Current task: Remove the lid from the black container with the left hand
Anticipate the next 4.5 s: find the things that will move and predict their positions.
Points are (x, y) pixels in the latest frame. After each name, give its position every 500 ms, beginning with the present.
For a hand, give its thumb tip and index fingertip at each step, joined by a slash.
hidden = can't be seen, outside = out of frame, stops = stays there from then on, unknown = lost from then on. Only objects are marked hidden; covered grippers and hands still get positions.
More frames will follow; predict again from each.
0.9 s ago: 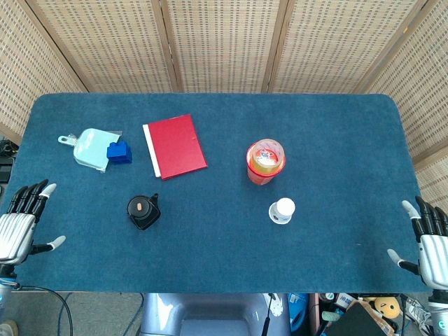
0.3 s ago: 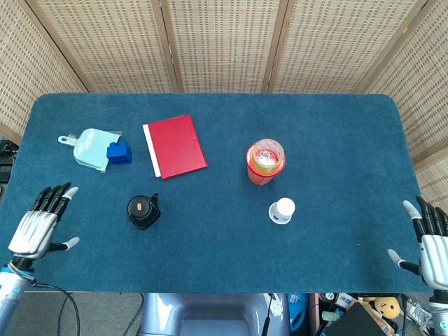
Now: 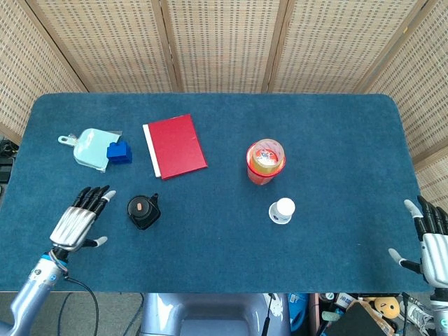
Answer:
black teapot: (143, 211) (147, 210) (154, 207) stops
black lid with brown knob: (139, 207) (143, 207) hidden (152, 204) (152, 204) (152, 204) (152, 204) (152, 204) (151, 203) (135, 199)
left robot hand: (106, 238)/(115, 191) (144, 226)/(161, 181) (169, 215)/(185, 171) (166, 213)/(179, 172) (147, 211)/(154, 189) (148, 208)/(154, 194) (149, 207)/(154, 198) (150, 207)/(154, 200) (150, 206)/(153, 200) (134, 201)/(137, 195)

